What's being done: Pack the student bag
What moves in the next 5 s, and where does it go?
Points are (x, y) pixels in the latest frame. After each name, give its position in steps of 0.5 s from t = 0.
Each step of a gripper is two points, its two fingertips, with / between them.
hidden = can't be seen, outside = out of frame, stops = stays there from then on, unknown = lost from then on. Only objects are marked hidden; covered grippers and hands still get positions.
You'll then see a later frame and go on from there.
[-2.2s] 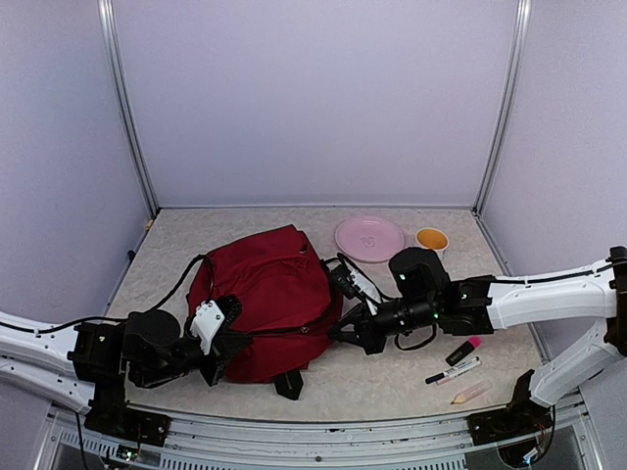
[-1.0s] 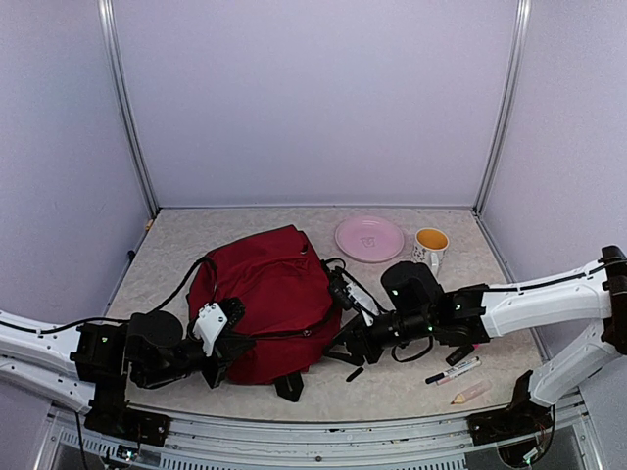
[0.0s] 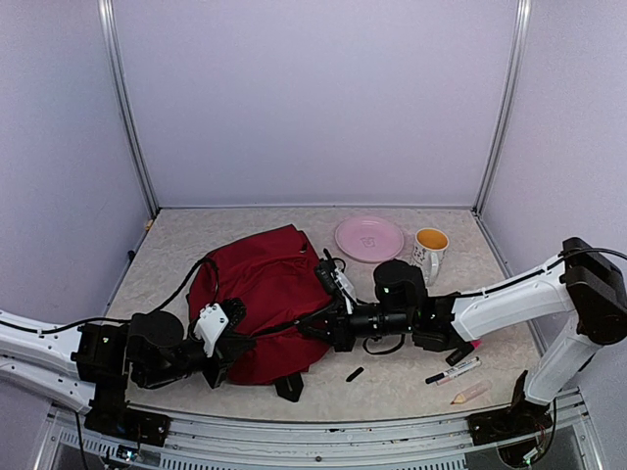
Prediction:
red backpack: (265, 305) (265, 305) (266, 306) (271, 317) (272, 320) (271, 322) (269, 329) (267, 339) (266, 340) stops
robot's left gripper: (252, 340)/(253, 342) (253, 338)/(254, 340) (252, 341)/(254, 343) (276, 352)/(285, 386) (315, 323)/(330, 347) (323, 344)/(323, 345) (302, 361)/(303, 362) (288, 394)/(288, 396) (275, 352)/(276, 354) (293, 346)/(299, 380) (253, 264)/(272, 274)
robot's right gripper: (298, 329)/(298, 329) (316, 321)/(316, 321) (350, 313)/(350, 313) (349, 310)/(349, 310) (342, 315)/(342, 315) (346, 307)/(346, 307) (338, 288)/(338, 288) (337, 275)/(337, 275) (351, 274)/(351, 274) (373, 279)/(375, 278) (312, 292)/(323, 290)

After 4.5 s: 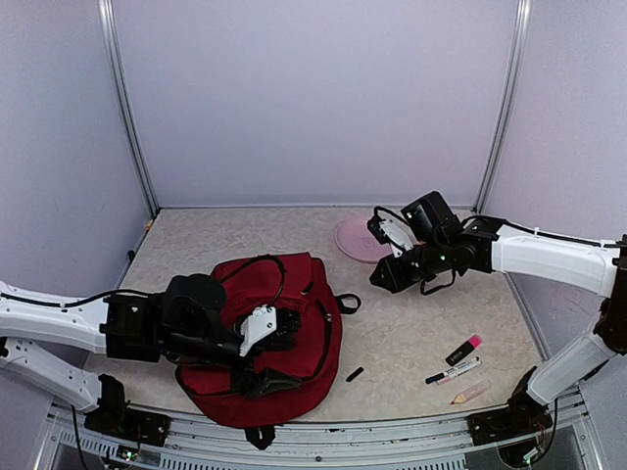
red backpack: (263, 342) (262, 342) (260, 343) (253, 350) (248, 357) stops
robot's left gripper: (294, 344)/(299, 381) (252, 267)/(272, 277) (245, 288)/(266, 298) (280, 313)/(291, 329) (253, 272)/(260, 281) (269, 294)/(274, 301) (280, 300)/(287, 308) (281, 300)/(282, 301) (266, 295)/(266, 296) (275, 300)/(276, 303) (282, 299)/(288, 308)
robot's right gripper: (371, 281)/(374, 279) (311, 291)/(322, 290) (297, 284)/(301, 285) (280, 297)/(280, 297) (279, 292)/(279, 292) (278, 293)/(278, 293) (281, 297)/(281, 297) (283, 292)/(283, 292) (277, 287)/(277, 287) (282, 291)/(282, 291) (286, 291)/(286, 291)

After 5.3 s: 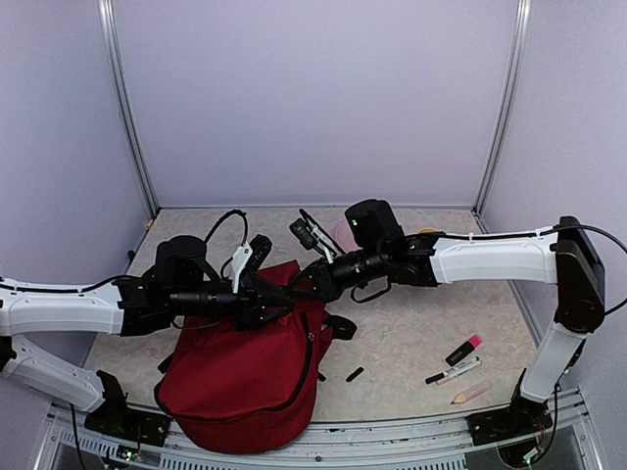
red backpack: (244, 359) (244, 359) (245, 358) (263, 353) (280, 352) (283, 356) (283, 358) (289, 365) (294, 370) stops
robot's left gripper: (285, 293)/(293, 305) (288, 289)/(289, 290) (267, 286)/(267, 286) (228, 290)/(229, 290) (221, 297)/(222, 297) (186, 290)/(211, 288) (221, 289)/(248, 297) (247, 304)/(275, 329) (261, 313)/(283, 350) (279, 312)/(298, 351) (290, 314)/(297, 326)
robot's right gripper: (286, 291)/(286, 291) (288, 290)/(288, 290) (290, 288)/(290, 288) (318, 280)/(318, 280) (349, 282)/(349, 282) (319, 270)/(328, 260) (281, 337)/(288, 322) (292, 366)/(295, 348) (303, 375)/(305, 358) (318, 383)/(319, 363) (324, 381)/(326, 365)

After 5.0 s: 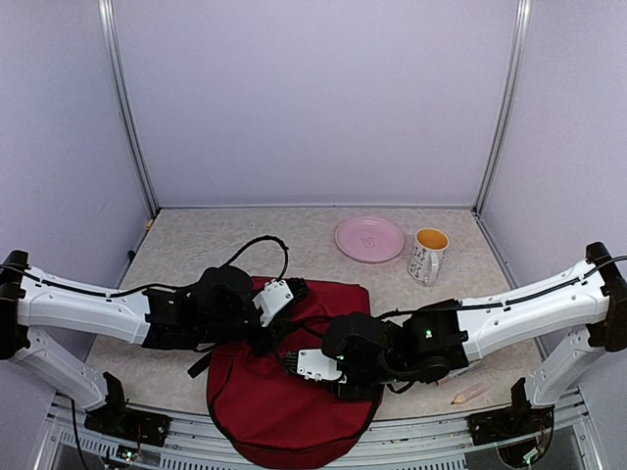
black highlighter with pink cap: hidden hidden (463, 351) (463, 351) (462, 349) (446, 344) (434, 340) hidden hidden hidden (298, 307)
robot's left gripper: (290, 314)/(297, 326) (281, 291)/(282, 292) (288, 281)/(289, 282) (298, 294)/(299, 295) (297, 294)/(298, 295) (296, 293)/(297, 294) (295, 291)/(296, 292) stops
robot's right gripper: (324, 381)/(326, 365) (354, 297)/(367, 284) (446, 346)/(462, 346) (463, 347)/(483, 354) (454, 337)/(473, 344) (440, 332)/(449, 333) (416, 318)/(424, 318) (313, 298)/(317, 290) (292, 320)/(293, 309) (296, 317)/(299, 287) (344, 253)/(363, 229)

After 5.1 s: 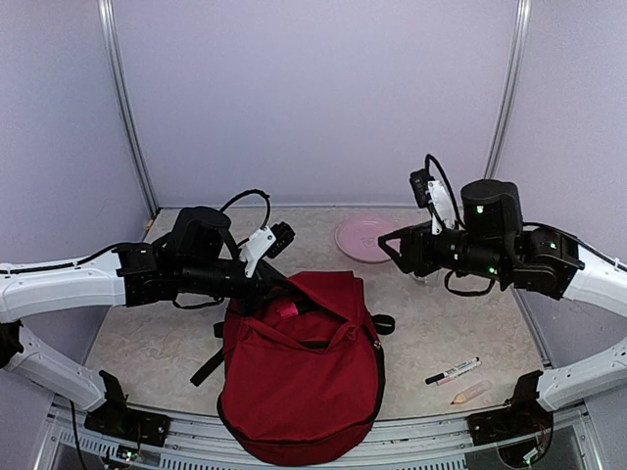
pale peach pencil-shaped highlighter: (472, 393) (472, 393) (472, 393) (472, 393) (459, 383) (439, 373) (428, 368) (435, 365) (446, 361) (417, 285) (313, 306)
white marker with black cap: (452, 370) (452, 370) (452, 370) (452, 370) (445, 364) (428, 353) (416, 346) stops
white pen with pink cap: (459, 373) (459, 373) (459, 373) (459, 373) (451, 369) (433, 359) (421, 352) stops
robot's right gripper: (376, 244)/(397, 238) (453, 350)/(477, 361) (458, 366)/(484, 383) (455, 384)/(479, 400) (453, 385)/(460, 391) (416, 372)/(427, 376) (412, 369)/(428, 372) (427, 365)/(436, 366) (442, 361)/(447, 362) (417, 283)/(422, 284) (304, 310)/(307, 304)

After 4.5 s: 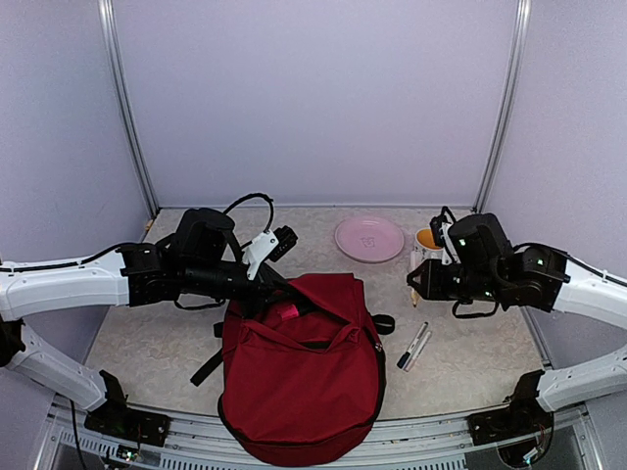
pale peach pencil-shaped highlighter: (414, 279) (305, 308) hidden (304, 323) stops
white pen with pink cap: (418, 351) (418, 351) (418, 351) (418, 351) (418, 351) (418, 351) (420, 351) (434, 351) (442, 350) (433, 306) (403, 270)
robot's right gripper: (409, 279)/(415, 279) (301, 315)/(303, 308) (304, 318)/(308, 299) (300, 294)/(327, 249) (421, 307)/(449, 306) (417, 343)/(441, 344) (418, 348)/(435, 347) (435, 346)/(453, 345) (438, 350)/(440, 350) (445, 319)/(445, 319) (362, 274)/(362, 274)

